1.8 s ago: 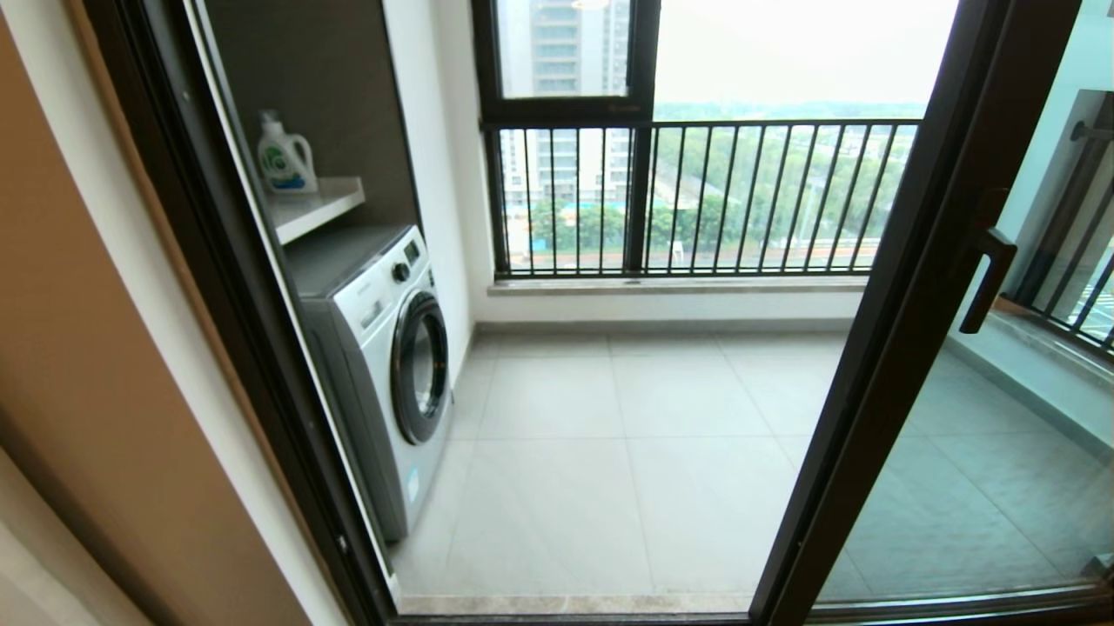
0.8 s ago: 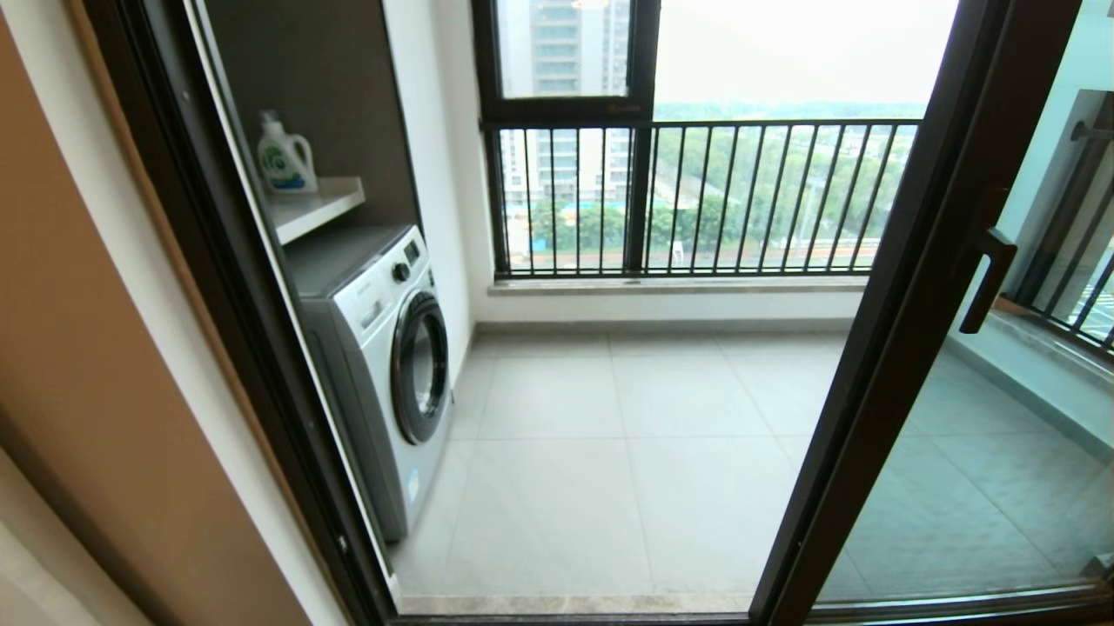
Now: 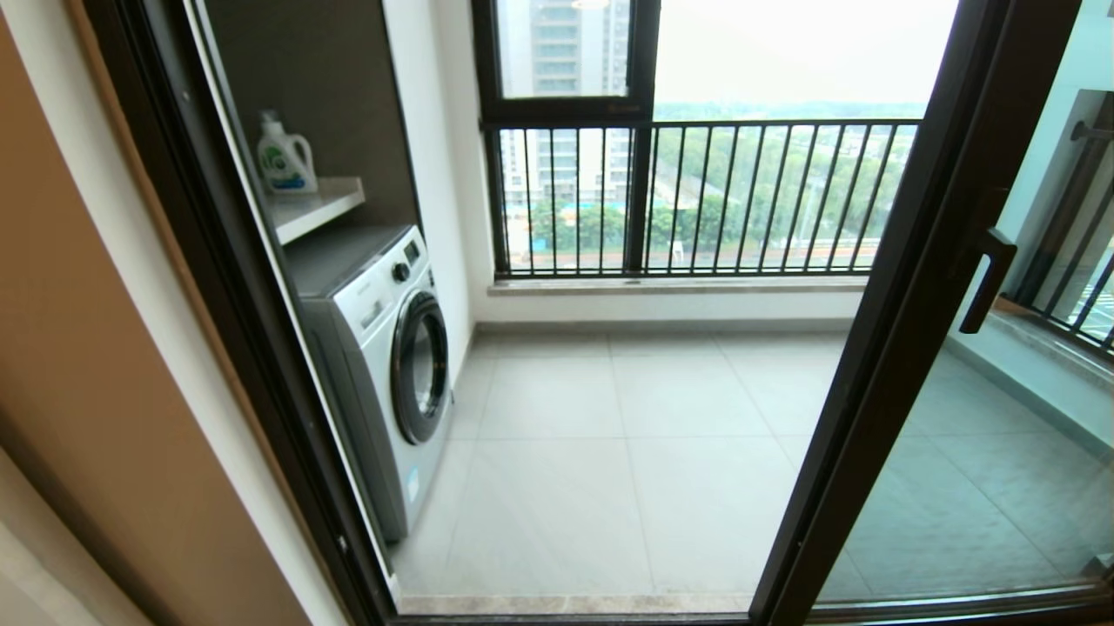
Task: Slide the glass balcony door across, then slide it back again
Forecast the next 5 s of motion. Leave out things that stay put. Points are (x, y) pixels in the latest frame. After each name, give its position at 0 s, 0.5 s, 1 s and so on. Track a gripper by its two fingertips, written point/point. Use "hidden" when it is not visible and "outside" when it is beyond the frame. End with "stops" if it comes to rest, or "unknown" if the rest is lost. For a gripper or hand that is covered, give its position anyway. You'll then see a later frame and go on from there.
robot's right gripper: outside outside outside (1008, 162)/(1012, 161) (1023, 174)/(1026, 174) (1100, 171)/(1104, 171) (1104, 198)/(1107, 198) (1083, 210)/(1086, 211) (1038, 232)/(1041, 232) (1001, 243)/(1004, 243) (981, 243)/(984, 243)

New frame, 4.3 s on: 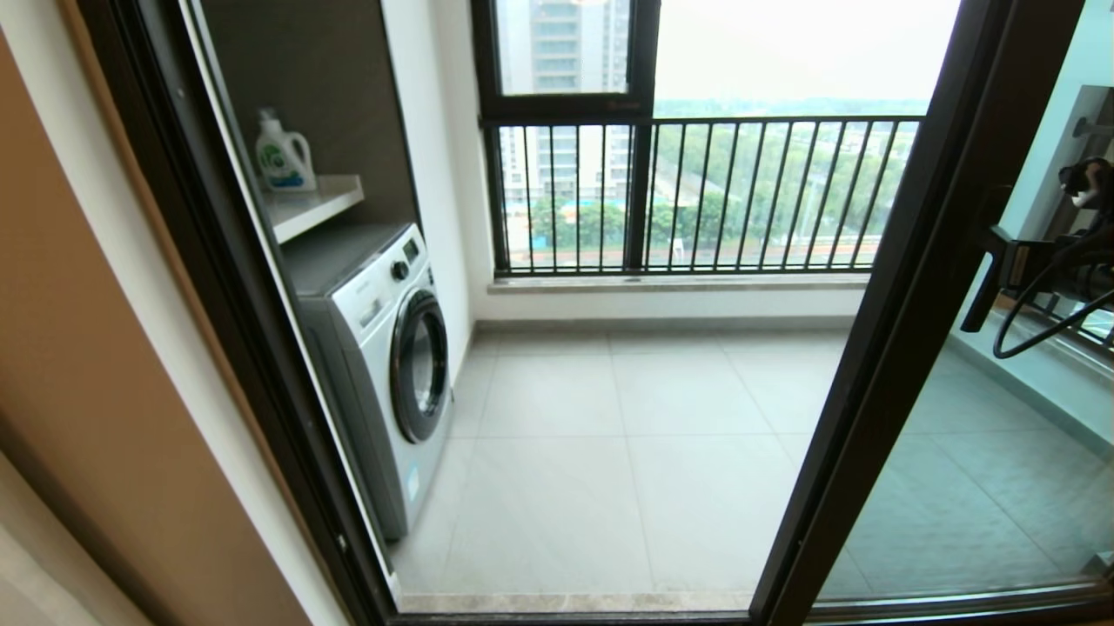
dark-framed sliding glass door: (989, 348) (987, 347) (985, 346) (982, 345) (974, 340) (964, 335) (952, 331) (940, 327) (931, 324) (923, 321) (914, 319)
robot's right gripper: (1010, 241)/(1013, 241) (989, 244)/(992, 244) (971, 243)/(974, 243) (964, 244)/(967, 244) (940, 248)/(943, 248) (918, 249)/(920, 249) (884, 254)/(887, 253) (857, 252)/(860, 251) (840, 250)/(842, 250) (814, 253)/(817, 252) (790, 256)/(793, 256)

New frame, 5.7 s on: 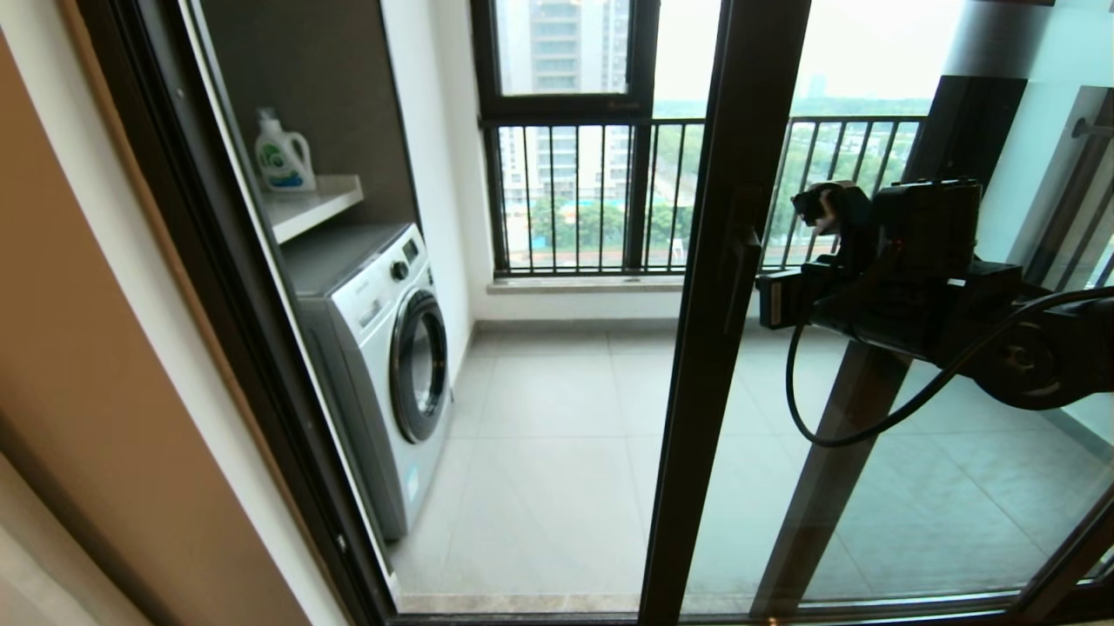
robot's right gripper: (753, 264)/(755, 264) (726, 268)/(729, 267) (717, 269)/(719, 268) (754, 258)/(756, 257) (904, 195)/(907, 194) (928, 153)/(931, 153) (870, 204)/(873, 203) (856, 222)/(859, 222) (825, 179)/(828, 179) (795, 198)/(798, 197) (797, 222)/(800, 221)

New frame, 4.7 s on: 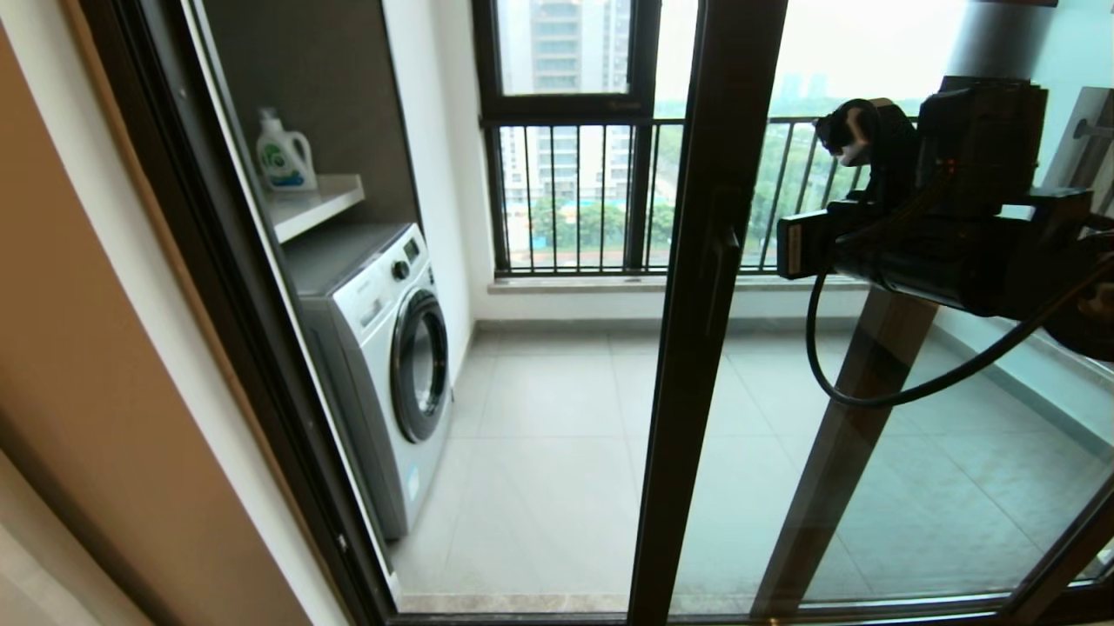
dark-framed sliding glass door: (891, 313) (891, 313) (891, 313) (890, 313) (887, 313) (880, 311) (873, 310) (866, 308) stops
robot's right gripper: (789, 207)/(792, 207) (788, 233)/(791, 232) (758, 237)/(761, 237) (731, 235)/(733, 235) (713, 245)/(716, 244) (700, 237)/(702, 237) (686, 249)/(688, 248) (677, 255)/(679, 254) (670, 253)/(672, 253) (665, 255)/(667, 254) (659, 255)/(661, 254)

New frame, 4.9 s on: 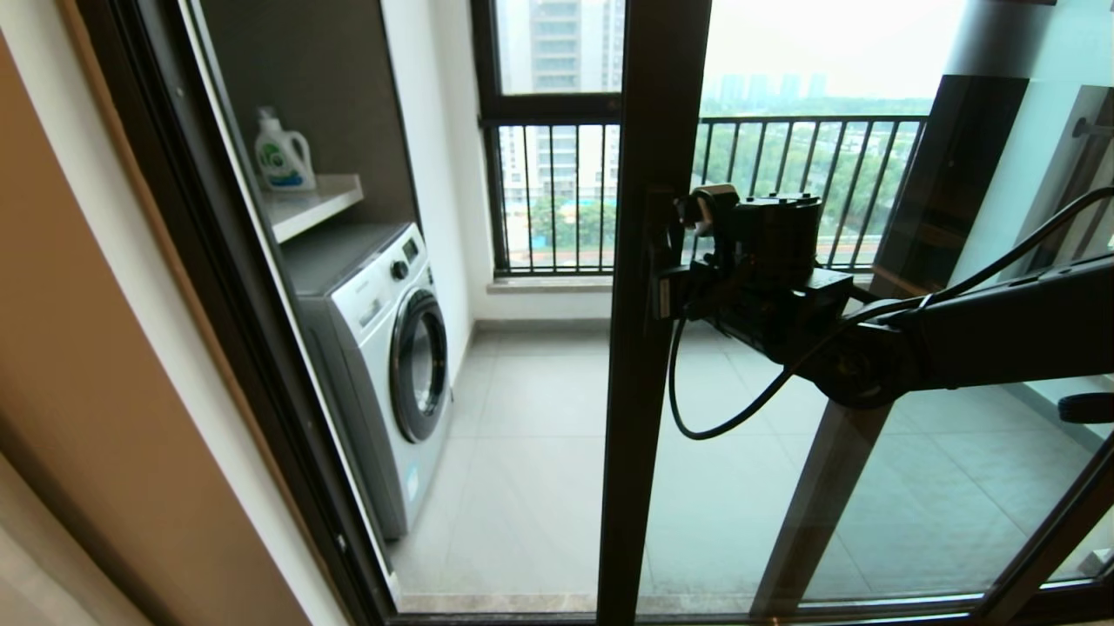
robot's right gripper: (661, 254)/(663, 254) (649, 256)/(652, 256) (641, 259)/(643, 259) (638, 261)/(640, 261) (638, 261)/(641, 260) (648, 258)/(650, 258) (710, 232)/(713, 232) (809, 268)/(813, 267) (1053, 353)/(1057, 352) outside/(717, 124) outside

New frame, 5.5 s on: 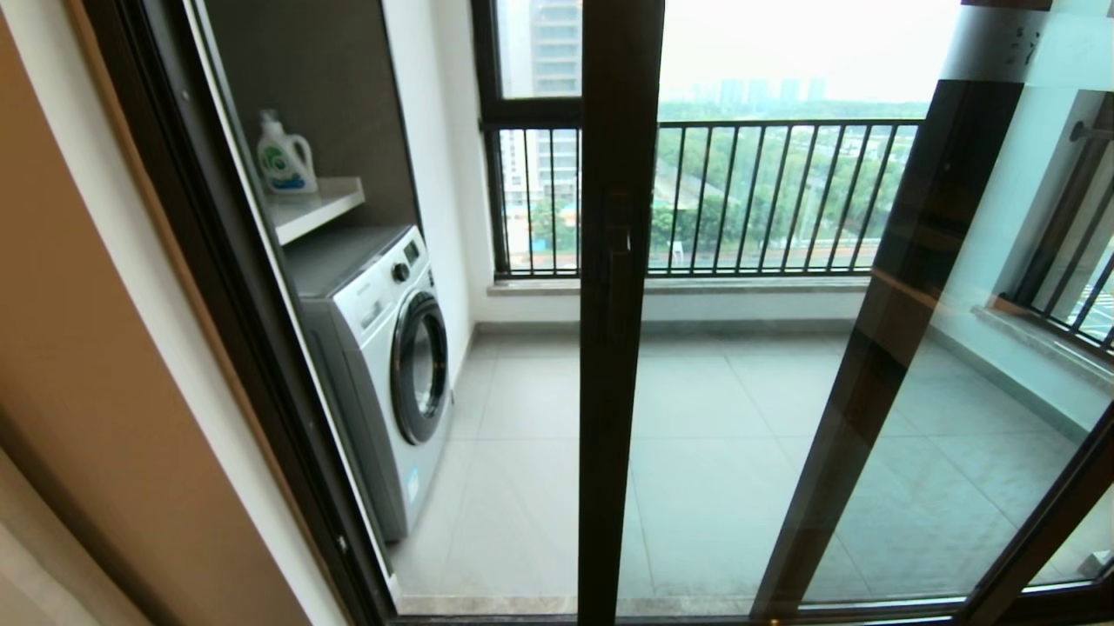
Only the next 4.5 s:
robot's left gripper: outside outside outside outside outside outside outside outside (284, 229)/(286, 230) (515, 207)/(518, 208)

